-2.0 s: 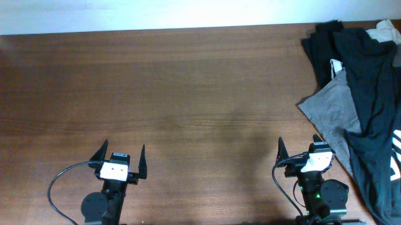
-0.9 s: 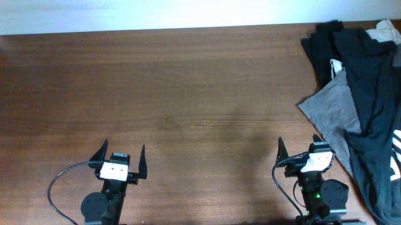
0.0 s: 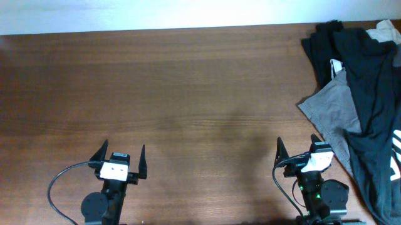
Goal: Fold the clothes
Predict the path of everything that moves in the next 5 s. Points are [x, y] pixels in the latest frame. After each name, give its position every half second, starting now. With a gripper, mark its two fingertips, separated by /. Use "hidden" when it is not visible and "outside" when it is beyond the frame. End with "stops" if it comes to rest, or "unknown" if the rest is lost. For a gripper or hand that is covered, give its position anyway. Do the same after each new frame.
dark Nike T-shirt: [375, 112] [375, 112] [375, 112] [375, 112] [375, 112] [375, 112] [375, 112] [375, 112] [375, 112] [372, 112] [357, 107]
robot's right gripper: [279, 138]/[311, 135] [282, 137]/[313, 131] [312, 109]/[352, 102] [314, 97]/[351, 101] [333, 92]/[370, 111] [371, 117]/[391, 138] [354, 128]/[370, 146] [352, 129]/[368, 147] [352, 135]/[361, 146] [354, 140]/[354, 140] [322, 109]/[322, 109]

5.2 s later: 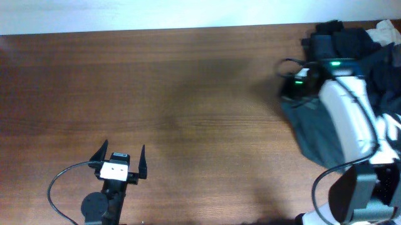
dark Nike T-shirt: [351, 105] [291, 95] [273, 101] [270, 102] stops
robot's left gripper: [106, 141]/[140, 145] [106, 141]/[140, 145] [106, 141]/[140, 145] [106, 141]/[140, 145] [106, 141]/[140, 145] [112, 136]/[147, 145] [111, 125]/[148, 141] [114, 81]/[147, 91] [155, 98]/[155, 98] [170, 111]/[170, 111] [169, 116]/[169, 116]
robot's right gripper: [283, 97]/[283, 97] [184, 100]/[184, 100] [161, 95]/[163, 95] [162, 81]/[188, 78] [295, 61]/[329, 75] [325, 69]/[357, 88] stops

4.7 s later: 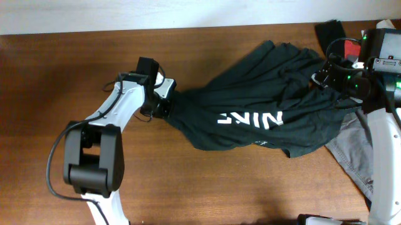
dark Nike T-shirt: [269, 103] [269, 103] [259, 102] [249, 100] [247, 100] [247, 100] [245, 100] [236, 98] [216, 96] [204, 94] [201, 94]
robot's left gripper: [170, 114]/[170, 114] [168, 115]/[168, 115] [146, 97]/[146, 97] [118, 75]/[119, 75] [138, 70]/[138, 70] [187, 103]/[187, 103] [180, 123]/[180, 123] [154, 111]/[155, 112] [121, 92]/[122, 92] [112, 80]/[115, 79] [176, 101]/[176, 101]

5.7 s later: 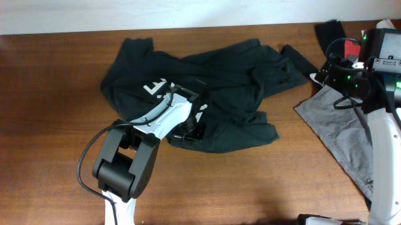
dark Nike T-shirt: [198, 94] [191, 94] [184, 94] [177, 95] [171, 95] [167, 96] stops
robot's left gripper: [190, 140]/[190, 140] [167, 142]/[167, 142] [116, 125]/[116, 125] [80, 124]/[81, 123] [100, 102]/[102, 101] [116, 105]/[125, 100] [112, 109]/[138, 96] stops
robot's right gripper: [324, 70]/[356, 88] [324, 70]/[356, 88] [324, 70]/[356, 88] [324, 70]/[356, 88] [324, 70]/[356, 88] [325, 65]/[357, 84] [288, 93]/[297, 98] [244, 91]/[255, 102] [241, 95]/[248, 107] [243, 95]/[249, 109] [245, 101]/[250, 114]

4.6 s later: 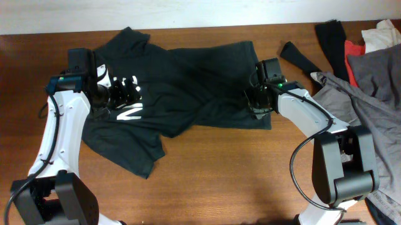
dark Nike T-shirt: [167, 96] [167, 96] [167, 96] [167, 96] [167, 96] [170, 98] [173, 102] stops
robot's left gripper: [112, 109]/[138, 96] [112, 109]/[138, 96] [112, 109]/[138, 96] [112, 109]/[138, 96] [112, 109]/[138, 96] [112, 109]/[138, 96] [112, 109]/[138, 96] [112, 109]/[138, 96] [111, 100]/[136, 87] [142, 133]/[142, 133] [142, 163]/[142, 163]
robot's right gripper: [243, 96]/[250, 110] [245, 101]/[250, 114] [247, 101]/[249, 109] [250, 105]/[250, 105] [255, 118]/[255, 118] [264, 140]/[264, 140] [273, 155]/[275, 156] [262, 150]/[288, 160] [259, 133]/[288, 144] [254, 124]/[280, 137] [254, 123]/[280, 136]

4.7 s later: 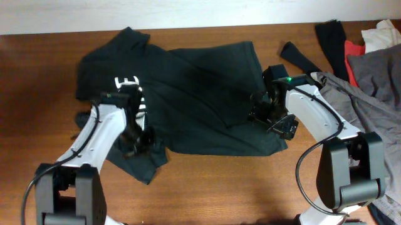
dark Nike T-shirt: [174, 103] [174, 103] [172, 105] [170, 110] [168, 115] [168, 116] [168, 116] [168, 116] [169, 116] [172, 117] [177, 118]
robot's left gripper: [148, 157]/[148, 157] [139, 160]/[139, 160] [120, 170]/[120, 170] [98, 178]/[98, 178] [78, 182]/[78, 182] [60, 164]/[61, 164] [100, 133]/[101, 132] [112, 129]/[113, 128] [112, 129]/[113, 128] [112, 129]/[113, 128] [106, 120]/[108, 119]
robot's right gripper: [254, 123]/[280, 136] [254, 123]/[280, 136] [254, 123]/[280, 136] [254, 123]/[280, 136] [253, 123]/[280, 136] [253, 123]/[280, 136] [253, 123]/[280, 136] [267, 147]/[268, 147] [267, 156]/[267, 156] [285, 162]/[285, 162] [275, 136]/[282, 139]

